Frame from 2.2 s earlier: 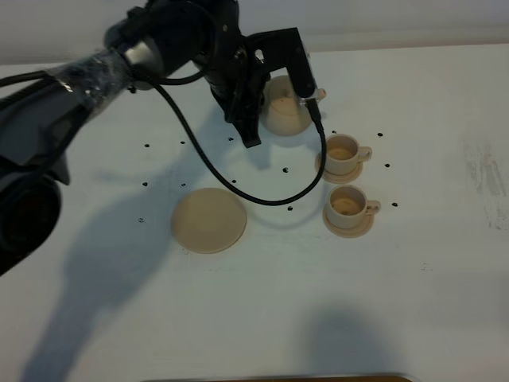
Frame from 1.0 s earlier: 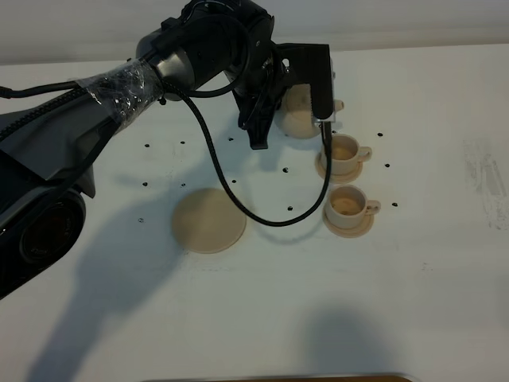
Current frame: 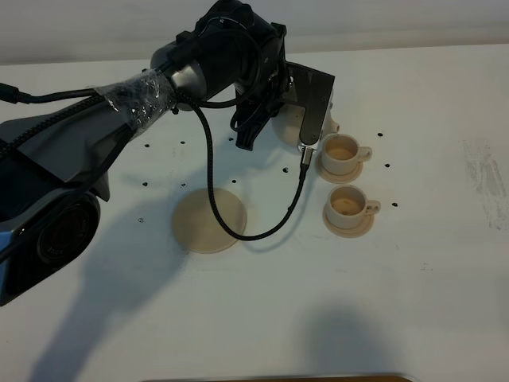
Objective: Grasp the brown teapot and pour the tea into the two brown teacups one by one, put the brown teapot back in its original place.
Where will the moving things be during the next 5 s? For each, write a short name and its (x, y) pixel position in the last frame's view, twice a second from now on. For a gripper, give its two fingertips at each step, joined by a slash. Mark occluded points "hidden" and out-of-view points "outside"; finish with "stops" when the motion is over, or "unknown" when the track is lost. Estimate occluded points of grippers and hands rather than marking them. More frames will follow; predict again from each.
brown teapot: (302, 119) (300, 121) (299, 118) (303, 112) (308, 108) (309, 107) (310, 105) (311, 105) stops
black robot gripper: (270, 105)/(268, 115) (272, 102)/(268, 112) (272, 97)/(268, 107) (277, 90)/(272, 100) (283, 85)/(278, 94) (285, 82)/(279, 91) (286, 80)/(280, 88) (287, 79)/(282, 87) (289, 77)/(284, 85) stops

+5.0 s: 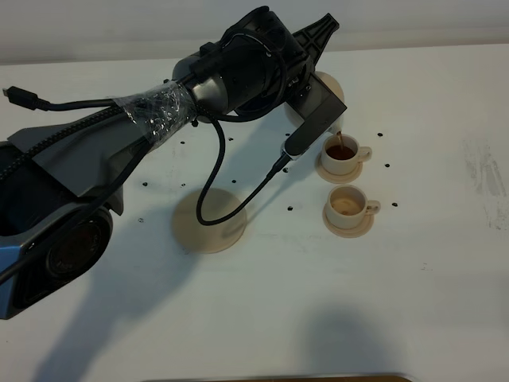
brown teapot: (314, 103) (313, 102) (313, 101) (313, 104) (313, 107) (307, 114) (294, 128) (281, 142) (296, 140) (299, 160) (291, 167)
black robot gripper: (292, 75)/(286, 83) (291, 74)/(285, 82) (290, 74)/(285, 82) (286, 82)/(282, 91) (282, 91)/(278, 100) (274, 104)/(273, 114) (262, 124)/(263, 133) (250, 144)/(254, 152) (261, 141)/(264, 150) (263, 154)/(263, 163) (259, 152)/(256, 161)

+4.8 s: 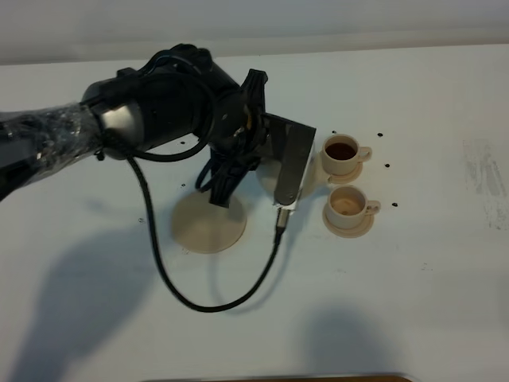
brown teapot: (288, 169) (294, 165) (302, 160) (312, 157) (323, 154) (328, 152) (328, 152) (327, 159) (328, 158) stops
black robot gripper: (255, 157)/(252, 166) (264, 147)/(260, 156) (274, 138)/(269, 147) (287, 133)/(282, 141) (301, 127)/(295, 135) (308, 123)/(301, 130) (310, 122)/(303, 128) (311, 128)/(304, 134) (313, 127)/(306, 134) stops

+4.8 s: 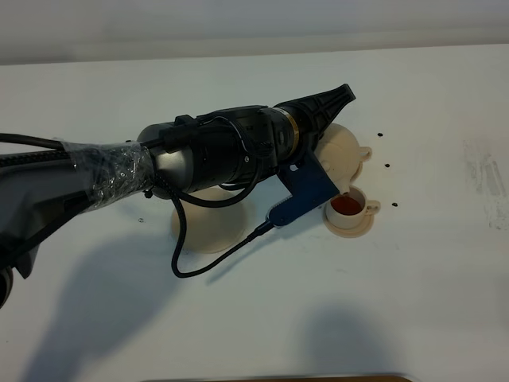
brown teapot: (330, 156) (330, 155) (329, 154) (329, 146) (327, 145) (325, 146) (324, 147) (319, 150) (309, 155) (288, 177) (278, 223)
black robot gripper: (315, 125)/(308, 131) (315, 124)/(308, 131) (315, 123)/(308, 130) (314, 115)/(307, 122) (313, 114)/(306, 120) (311, 115)/(304, 121) (307, 117)/(300, 123) (294, 127)/(288, 135) (276, 146)/(274, 156) (253, 190)/(258, 199) (248, 238)/(256, 245)

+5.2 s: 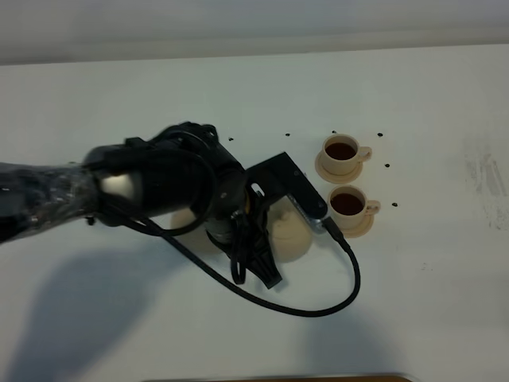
brown teapot: (283, 232) (284, 203) (204, 203) (196, 204) (196, 215) stops
black robot gripper: (254, 247)/(261, 255) (251, 223)/(259, 230) (173, 224)/(181, 230) (166, 225)/(175, 231) (167, 235)/(176, 241) (164, 237)/(179, 245) (140, 221)/(168, 236) (66, 184)/(100, 195) outside outside outside

